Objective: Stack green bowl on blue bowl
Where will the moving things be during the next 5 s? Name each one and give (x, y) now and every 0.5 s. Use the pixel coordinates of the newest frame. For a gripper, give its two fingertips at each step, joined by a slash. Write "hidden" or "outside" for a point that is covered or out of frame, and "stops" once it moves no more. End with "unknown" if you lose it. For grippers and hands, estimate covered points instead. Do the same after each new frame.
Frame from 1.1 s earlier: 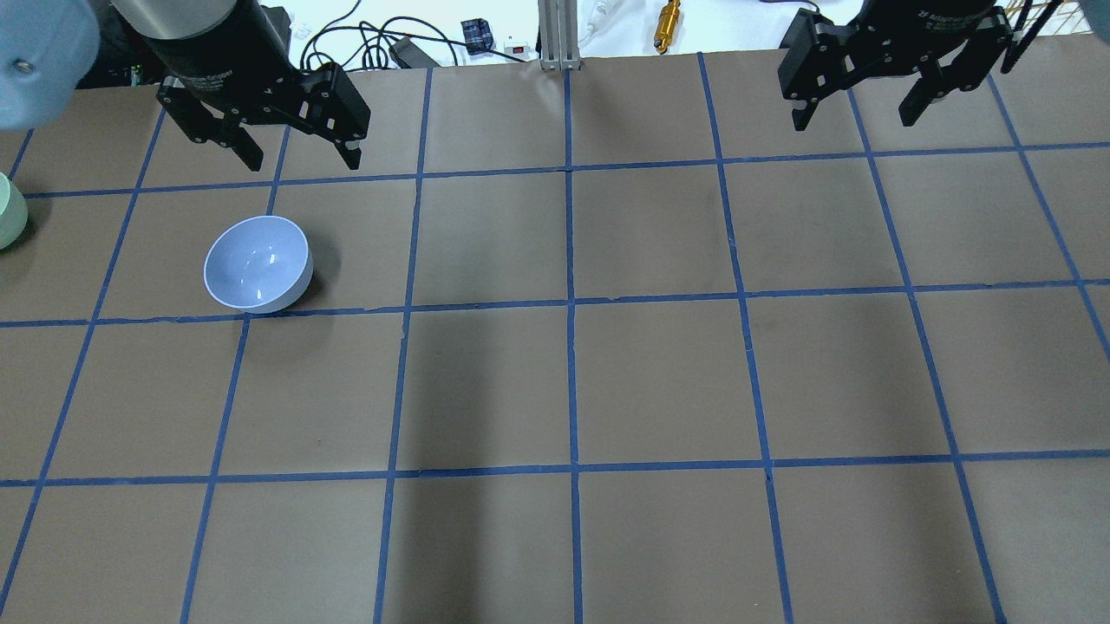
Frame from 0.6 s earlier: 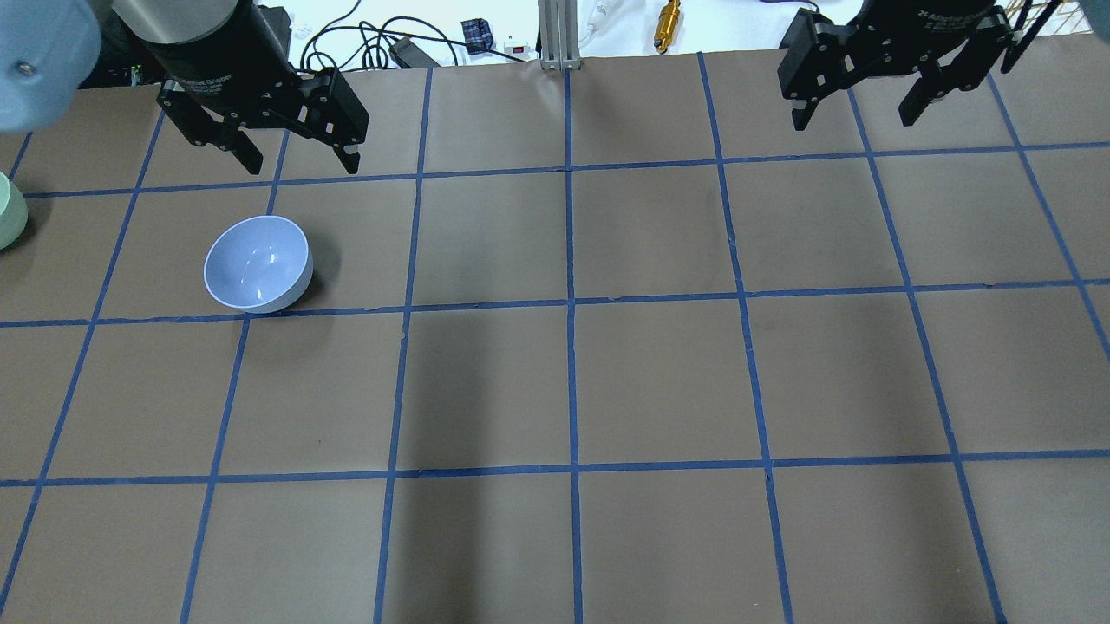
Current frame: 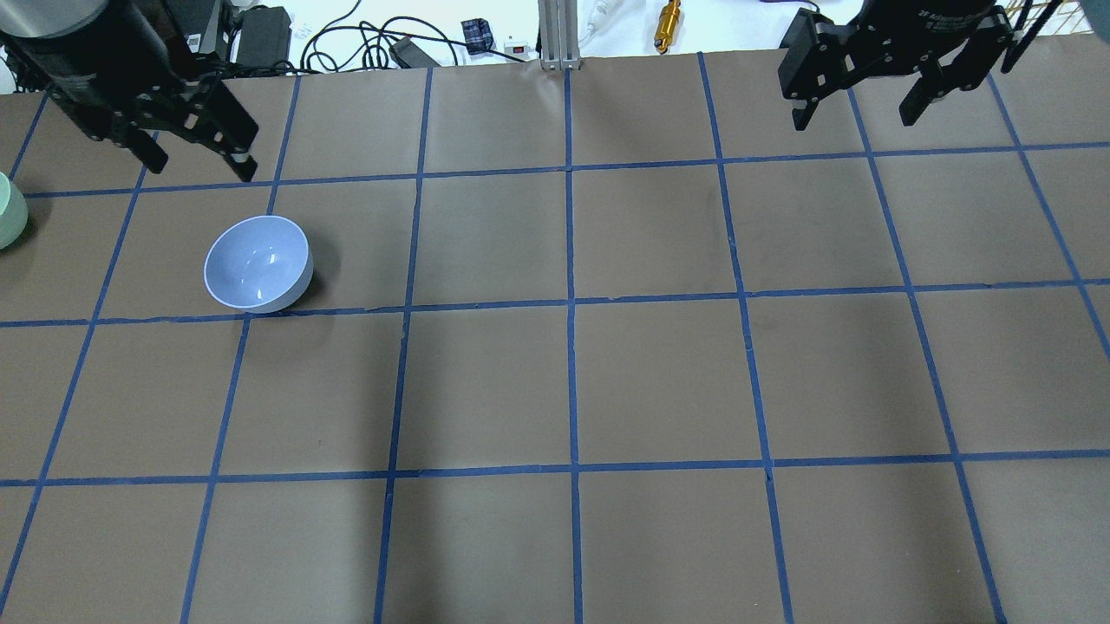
robot's left gripper: (172, 167)/(255, 174) outside/(54, 200) outside outside outside outside outside outside outside outside outside

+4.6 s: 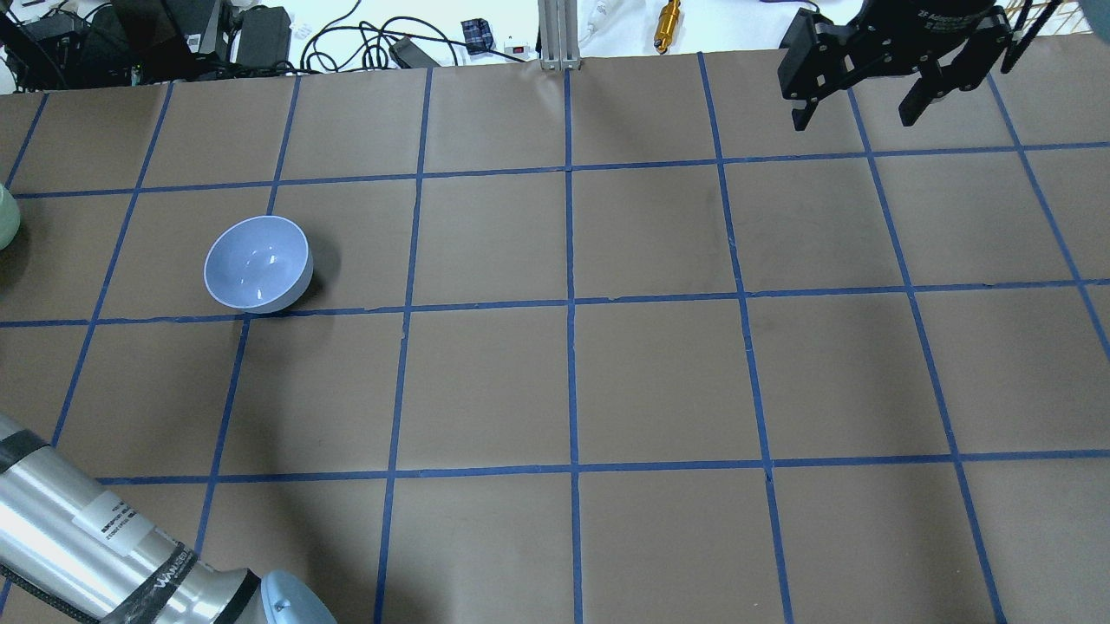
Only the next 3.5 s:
green bowl: (0, 217) (20, 200) (43, 185) (124, 212) (205, 239) (260, 259) (256, 260) (251, 261)
robot's left gripper: outside outside (24, 230)/(23, 233) (158, 243)/(158, 246) (221, 285)/(220, 287) (225, 270)/(226, 299) (185, 214)/(199, 273) (198, 183)/(243, 230)

